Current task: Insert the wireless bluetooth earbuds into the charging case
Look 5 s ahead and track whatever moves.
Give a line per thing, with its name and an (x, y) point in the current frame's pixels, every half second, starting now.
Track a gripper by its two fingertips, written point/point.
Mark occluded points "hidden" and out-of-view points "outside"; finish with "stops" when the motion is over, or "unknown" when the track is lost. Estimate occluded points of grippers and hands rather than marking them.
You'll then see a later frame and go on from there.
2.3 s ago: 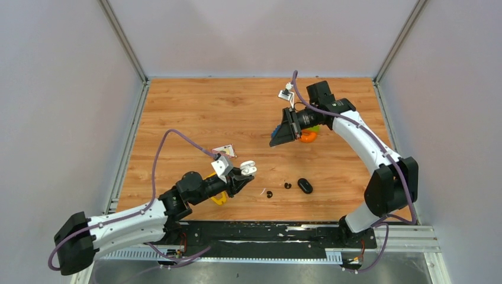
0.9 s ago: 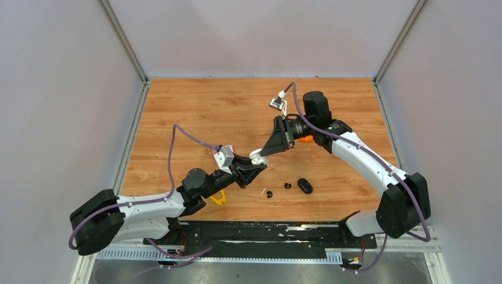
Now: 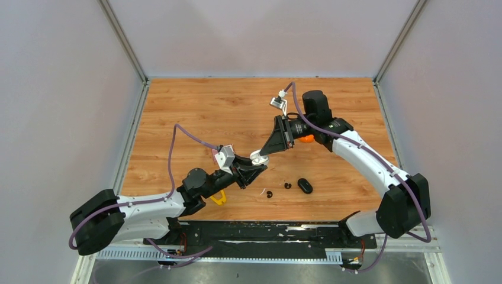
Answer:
robot's right gripper: (260, 153)/(260, 152) (261, 152)/(261, 152) (261, 152)/(262, 152) (263, 151)/(264, 150) (265, 149)/(267, 146) (275, 139)/(276, 135) (267, 157)/(268, 150) (267, 162)/(267, 152) (265, 166)/(265, 155) stops

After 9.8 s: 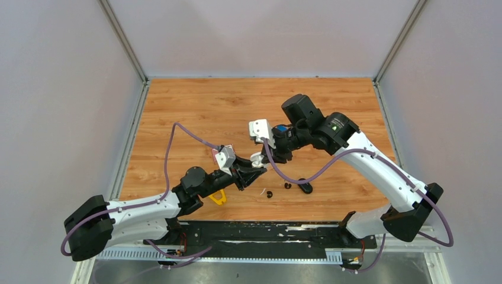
white charging case: (258, 160) (258, 161) (258, 162) (259, 163) (256, 160) (255, 165) (263, 172) (265, 174) (264, 175) (263, 174) (256, 172)
white earbud: hidden hidden hidden (272, 184) (281, 195) (285, 200) stops
robot's left gripper: (264, 164)/(266, 168) (264, 165)/(266, 169) (264, 167)/(266, 170) (264, 166)/(266, 170) (261, 163)/(263, 166) (258, 167)/(261, 170) (268, 178)/(270, 182) (270, 177)/(271, 181) (267, 178)/(269, 182) stops
robot's right gripper: (262, 162)/(261, 155) (261, 163)/(260, 156) (261, 164)/(260, 159) (263, 162)/(262, 157) (282, 143)/(283, 136) (285, 173)/(286, 159) (269, 182)/(266, 167) (265, 181)/(263, 169) (263, 175)/(262, 164) (264, 171)/(262, 159) (281, 160)/(282, 148)

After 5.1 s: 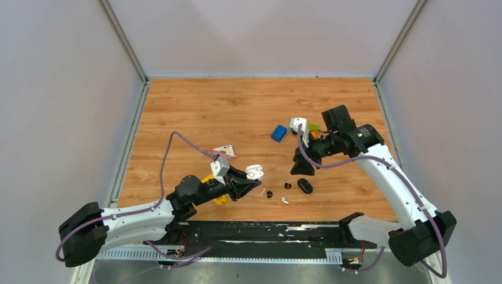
white charging case: (254, 172) (239, 164) stops
robot's left gripper: (259, 177)/(261, 181) (246, 166)/(248, 170) stops
robot's right gripper: (291, 172)/(293, 161) (291, 189)/(288, 178) (287, 192)/(281, 182) (283, 196)/(277, 187) (284, 197)/(278, 188) (292, 203)/(285, 194) (288, 203)/(283, 195) (286, 206)/(282, 200) stops

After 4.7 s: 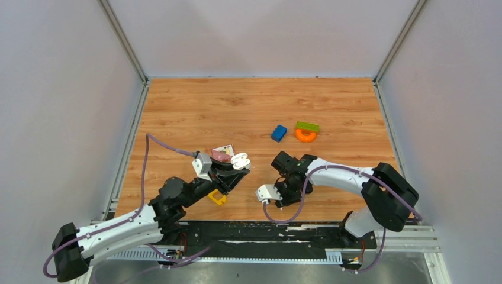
white charging case: (241, 161) (241, 161) (241, 161) (245, 161) (249, 160) (251, 159) (252, 158) (253, 159) (253, 159) (253, 157) (244, 155)
white earbud: (281, 208) (280, 208) (279, 207) hidden hidden hidden hidden hidden hidden (276, 167) (276, 167)
robot's left gripper: (246, 165)/(249, 169) (246, 165)/(249, 168) (246, 165)/(249, 168) (250, 165)/(252, 168) (255, 165)/(258, 168) (260, 163)/(262, 165) (260, 162)/(262, 165) (259, 163)/(262, 165) (258, 164)/(261, 166) (258, 162)/(260, 164) (250, 159)/(252, 161)
robot's right gripper: (286, 206)/(283, 200) (283, 207)/(280, 201) (282, 206)/(280, 202) (279, 180)/(278, 175) (272, 156)/(272, 152) (264, 154)/(263, 150) (262, 154)/(260, 149) (262, 153)/(261, 149) (262, 158)/(260, 151) (265, 144)/(265, 131) (283, 148)/(284, 141)

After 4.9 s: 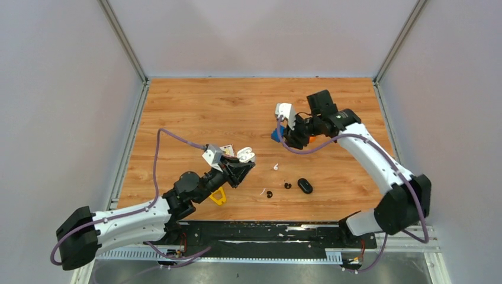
white charging case: (246, 155) (235, 155) (232, 156) (232, 156) (232, 156) (232, 156) (232, 157) (231, 155) (243, 155) (256, 149) (247, 136)
white earbud: (276, 167) (276, 167) (275, 168) (275, 172) hidden hidden hidden hidden hidden (253, 134) hidden
robot's left gripper: (251, 159)/(254, 162) (241, 158)/(243, 161) (237, 160)/(240, 163) (238, 160)/(241, 163) (238, 160)/(241, 163) (238, 160)/(241, 163) (238, 161)/(241, 163) (237, 159)/(240, 161) (243, 157)/(246, 160) (261, 153)/(264, 156) (261, 144)/(265, 147)
robot's right gripper: (284, 145)/(285, 138) (281, 161)/(281, 153) (277, 165)/(275, 156) (278, 172)/(275, 163) (276, 176)/(274, 168) (275, 176)/(273, 171) (274, 175)/(273, 171) (278, 171)/(277, 167) (270, 143)/(271, 139) (261, 134)/(262, 130) (261, 129)/(262, 124)

